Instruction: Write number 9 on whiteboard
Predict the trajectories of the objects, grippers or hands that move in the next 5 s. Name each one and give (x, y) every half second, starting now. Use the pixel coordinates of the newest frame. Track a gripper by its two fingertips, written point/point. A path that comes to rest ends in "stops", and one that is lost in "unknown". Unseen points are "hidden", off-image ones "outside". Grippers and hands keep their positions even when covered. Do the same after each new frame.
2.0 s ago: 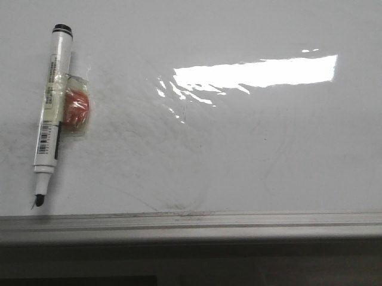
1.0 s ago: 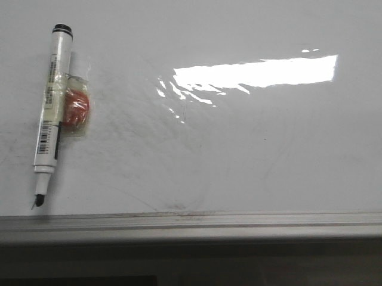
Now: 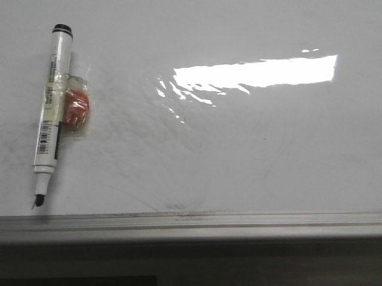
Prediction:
white marker with taped red magnet: (53, 113) (53, 113) (53, 113) (53, 113) (53, 113) (53, 113) (53, 113) (53, 113) (55, 112) (59, 111) (97, 88)
left gripper: outside outside outside outside outside outside outside outside (16, 104)/(13, 107) (53, 132)/(45, 128) (97, 133)/(84, 120)

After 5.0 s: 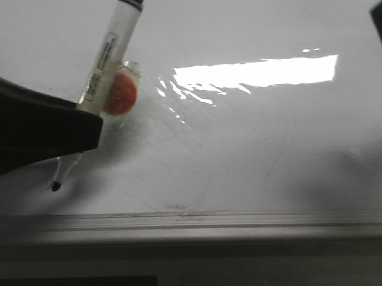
white marker with taped red magnet: (99, 87) (110, 94) (122, 98) (159, 14) (161, 0) (189, 0) (164, 51) (113, 38) (104, 39) (62, 72) (44, 83)
left gripper: (99, 132)/(85, 119) (108, 144)/(94, 124) (113, 152)/(99, 124) (31, 40)/(19, 22) outside outside outside (99, 110)/(80, 84) (108, 106)/(88, 86) (75, 117)/(60, 119) (59, 121)/(45, 126)
right gripper: (375, 21)/(381, 39) (243, 47)/(265, 58) (116, 73)/(152, 77) outside outside outside (200, 23)/(227, 31) outside outside (171, 5)/(194, 0) (171, 5)/(194, 0)

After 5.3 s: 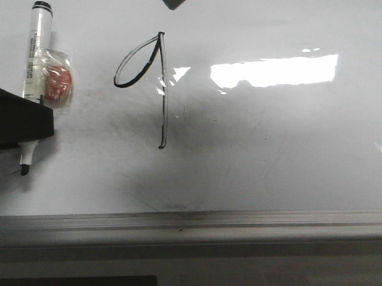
left gripper: (52, 122)/(39, 127) (51, 101)/(24, 116) outside outside outside outside outside outside outside outside outside

